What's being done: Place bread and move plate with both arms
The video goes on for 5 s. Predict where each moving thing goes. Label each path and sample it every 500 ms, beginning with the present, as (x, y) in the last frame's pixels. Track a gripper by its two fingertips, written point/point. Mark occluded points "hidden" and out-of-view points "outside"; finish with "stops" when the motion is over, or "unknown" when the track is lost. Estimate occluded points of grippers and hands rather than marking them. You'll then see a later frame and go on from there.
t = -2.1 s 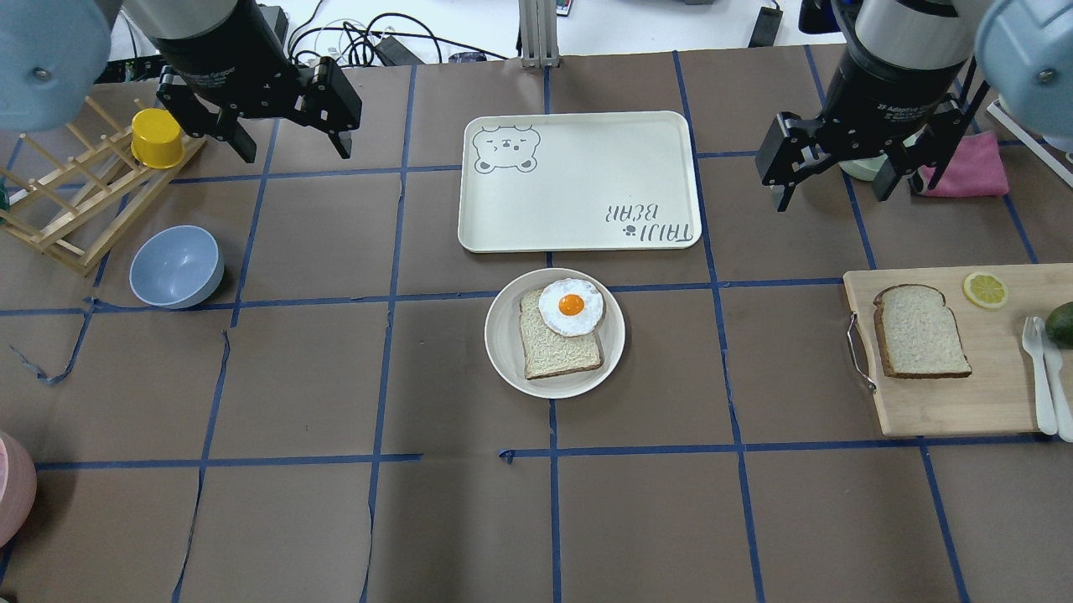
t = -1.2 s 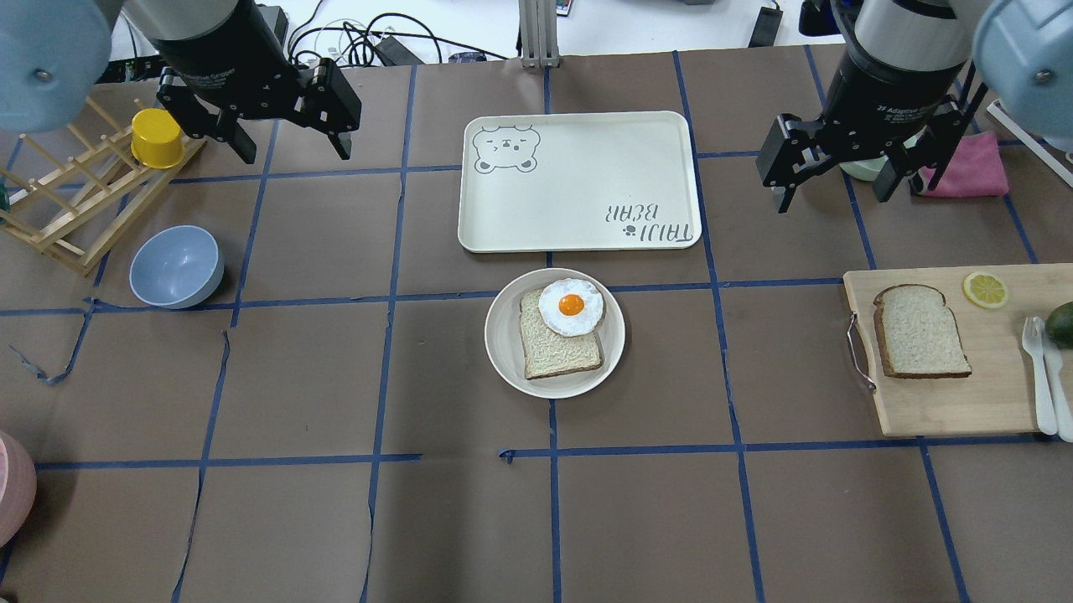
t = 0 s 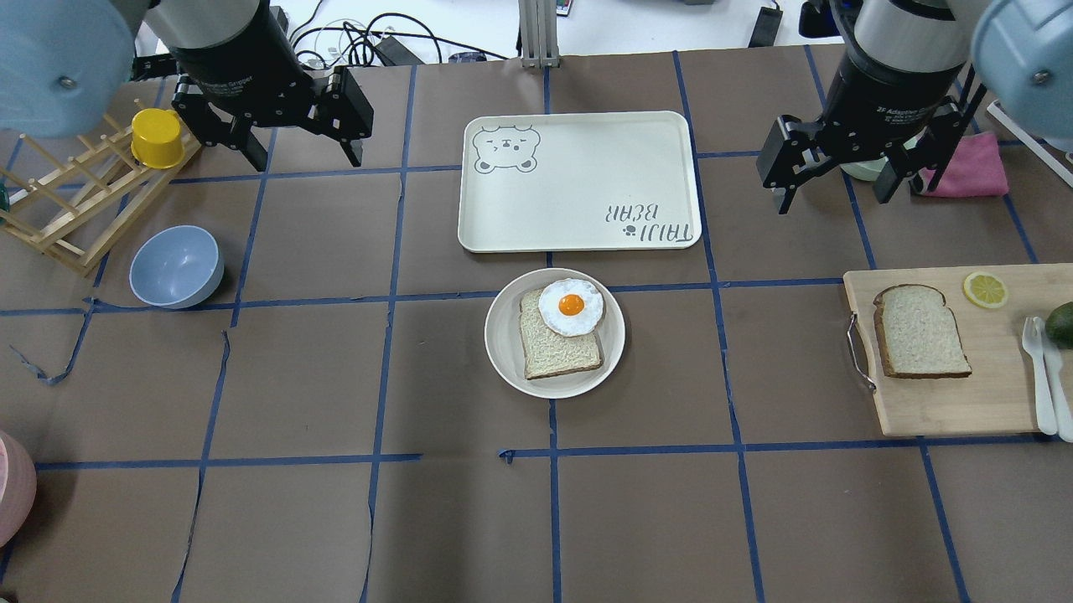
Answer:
robot's right gripper: (783, 206)/(875, 197) (786, 205)/(878, 195) (793, 202)/(886, 193) (820, 199)/(911, 195) (856, 225)/(941, 231) (880, 274)/(953, 285) (882, 298)/(927, 307) (873, 304)/(912, 312) (871, 307)/(905, 315) (883, 312)/(892, 314) (891, 312)/(894, 313)

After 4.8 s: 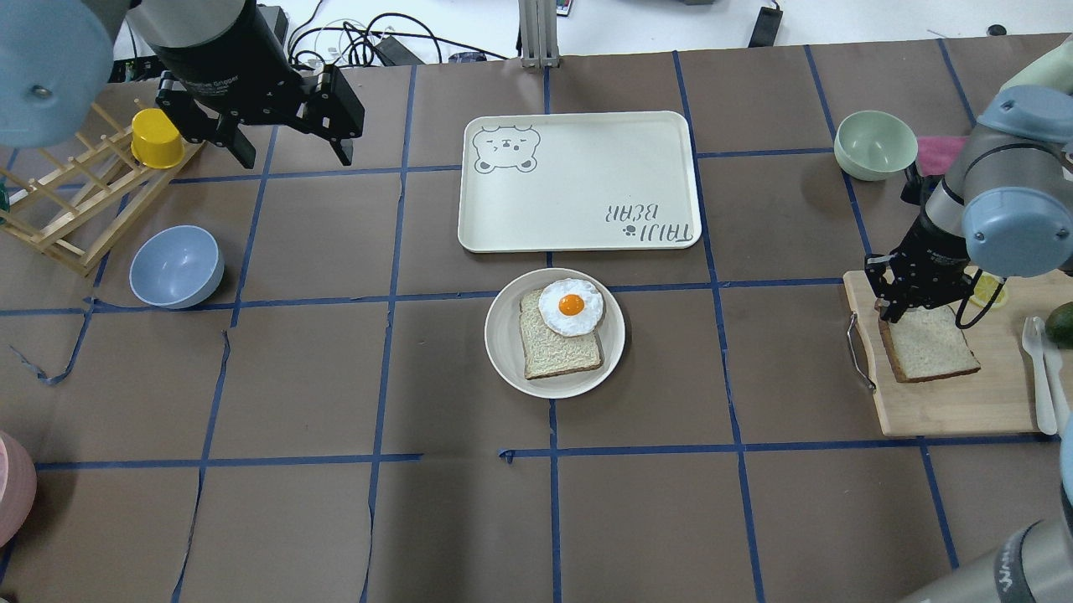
bread slice with dark crust: (927, 337) (911, 312) (894, 287) (855, 271) (748, 285) (641, 298) (585, 309) (579, 317) (575, 321) stops
robot's left gripper: (256, 162)/(346, 158) (256, 162)/(345, 158) (256, 162)/(345, 158) (256, 162)/(345, 158) (255, 162)/(345, 158) (255, 163)/(345, 159) (256, 163)/(345, 160) (256, 163)/(345, 159) (256, 163)/(345, 159) (258, 164)/(347, 160) (287, 190)/(369, 183)
robot's right gripper: (885, 313)/(893, 315) (901, 300)/(904, 300) (916, 270)/(918, 270) (831, 224)/(833, 225) (683, 235)/(685, 235) (601, 261)/(602, 261) (570, 274)/(572, 275) (564, 284)/(565, 285) (539, 296)/(548, 300) (532, 287)/(550, 294) (594, 204)/(662, 222)

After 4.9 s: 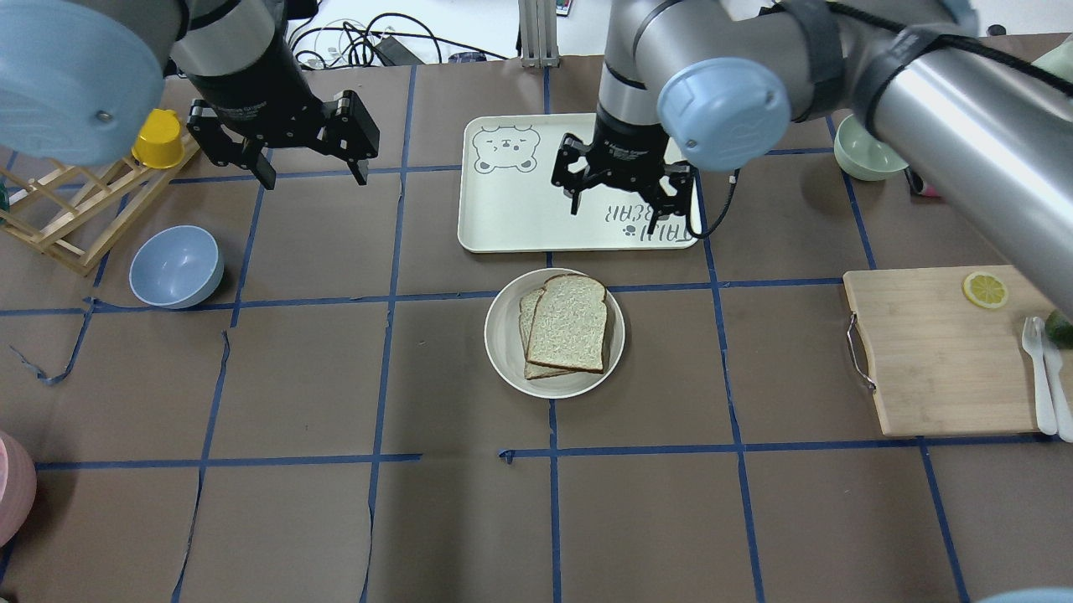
bread slice with dark crust: (568, 323) (568, 323) (568, 323) (568, 323) (568, 323) (583, 312) (583, 281) (589, 232) (594, 182) (597, 157) (597, 160)
round white plate: (555, 333) (555, 333) (555, 333) (555, 333) (555, 333) (570, 323) (568, 294) (574, 243) (580, 191) (584, 166) (584, 169)
pale bread slice: (560, 335) (560, 335) (560, 335) (560, 335) (560, 335) (575, 325) (572, 296) (577, 246) (582, 196) (585, 171) (586, 173)
robot's left gripper: (278, 184)/(362, 178) (382, 254)/(450, 240) (431, 314)/(492, 298) (457, 338)/(511, 321) (478, 343)/(505, 335) (504, 337)/(507, 336) (503, 309)/(506, 308) (504, 253)/(507, 252) (516, 189)/(518, 188) (523, 176)/(525, 175) (523, 181)/(526, 180)
robot's right gripper: (582, 212)/(648, 230) (697, 178)/(777, 182) (751, 167)/(837, 169) (747, 172)/(835, 176) (747, 175)/(836, 180) (749, 187)/(839, 191) (749, 192)/(840, 195) stops

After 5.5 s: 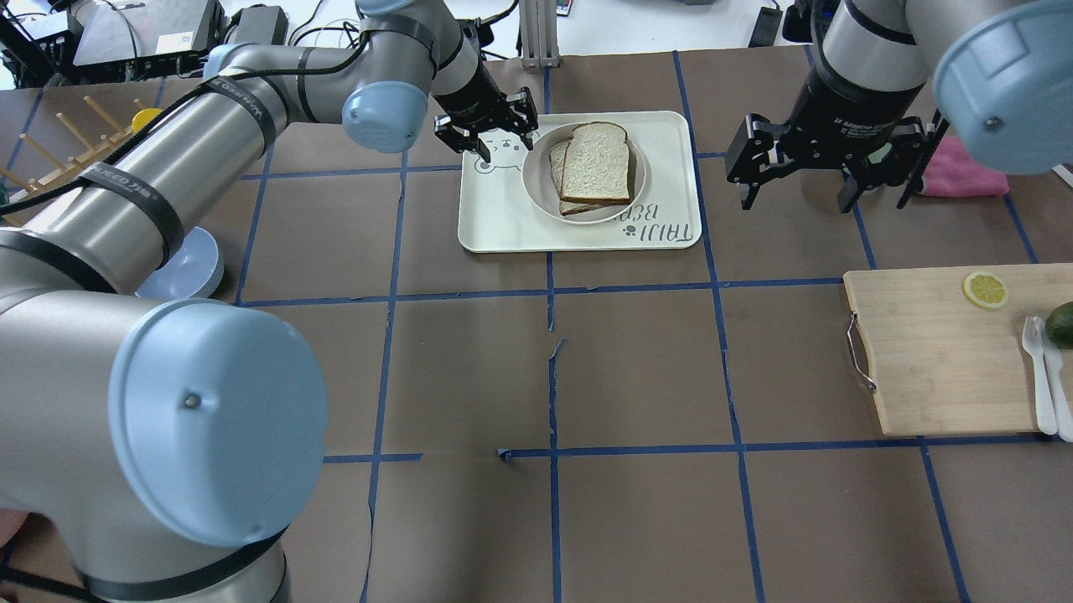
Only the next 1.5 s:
robot's left gripper: (493, 156)/(525, 146) (386, 121)/(456, 119) (264, 158)/(351, 161) (264, 163)/(349, 163)

